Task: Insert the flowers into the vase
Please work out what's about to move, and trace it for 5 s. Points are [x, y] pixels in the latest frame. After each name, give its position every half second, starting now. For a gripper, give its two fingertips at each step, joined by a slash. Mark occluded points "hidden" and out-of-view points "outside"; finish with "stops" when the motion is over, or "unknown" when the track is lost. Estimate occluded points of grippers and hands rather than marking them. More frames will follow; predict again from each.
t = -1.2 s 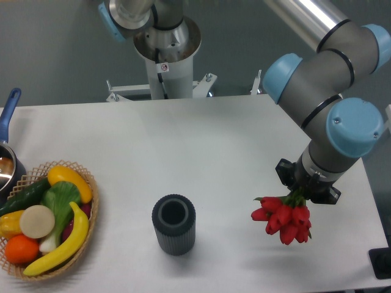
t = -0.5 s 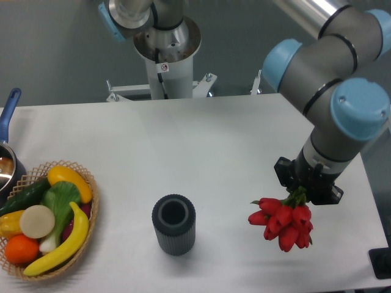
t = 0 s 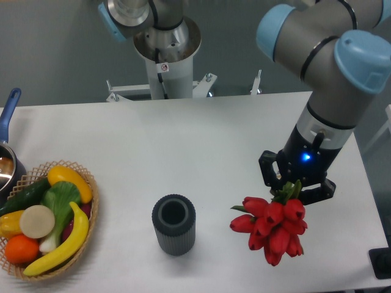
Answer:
red tulip bouquet: [272, 225] [234, 236] [198, 234] [186, 223] [171, 210] [166, 204] [170, 203] [166, 199] [153, 191] [144, 191] [141, 190]
dark gray ribbed vase: [174, 225] [174, 225] [174, 225] [174, 225] [174, 225] [171, 224] [163, 221] [158, 219] stops
gripper: [278, 205]/[278, 205] [231, 225]/[231, 225] [192, 230]/[191, 230] [184, 226]/[182, 224] [164, 218]/[157, 211] [164, 216]/[157, 207] [169, 214]/[161, 206] [167, 213]/[160, 204] [154, 206]/[147, 197] [141, 205]/[134, 196] [144, 209]/[137, 200]

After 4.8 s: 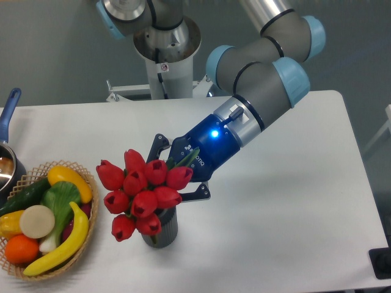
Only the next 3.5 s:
red tulip bouquet: [144, 193] [139, 186] [133, 180] [135, 179] stops
dark gray ribbed vase: [157, 219] [157, 219] [156, 210] stops
gripper: [143, 207]/[136, 198] [140, 200]/[133, 191] [134, 192]/[128, 182] [142, 195]/[131, 179] [157, 194]/[140, 170] [172, 189]/[151, 166] [234, 175]/[202, 152] [291, 169]/[258, 154]

